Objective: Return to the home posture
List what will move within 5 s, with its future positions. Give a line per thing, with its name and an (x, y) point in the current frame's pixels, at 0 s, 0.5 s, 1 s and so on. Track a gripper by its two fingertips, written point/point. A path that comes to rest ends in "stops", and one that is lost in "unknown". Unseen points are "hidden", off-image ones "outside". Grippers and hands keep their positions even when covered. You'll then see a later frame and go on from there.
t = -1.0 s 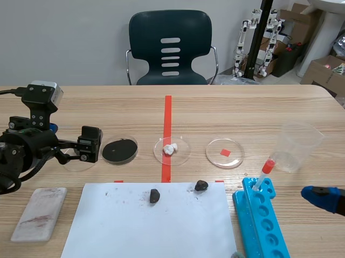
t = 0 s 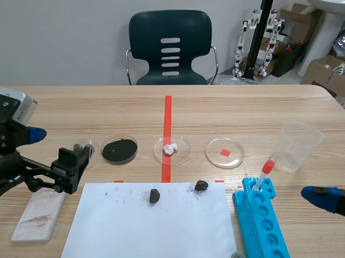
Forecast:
robot's left gripper: (45, 135)/(87, 147) (20, 145)/(72, 170) (22, 165)/(75, 206) (26, 164)/(80, 206) stops

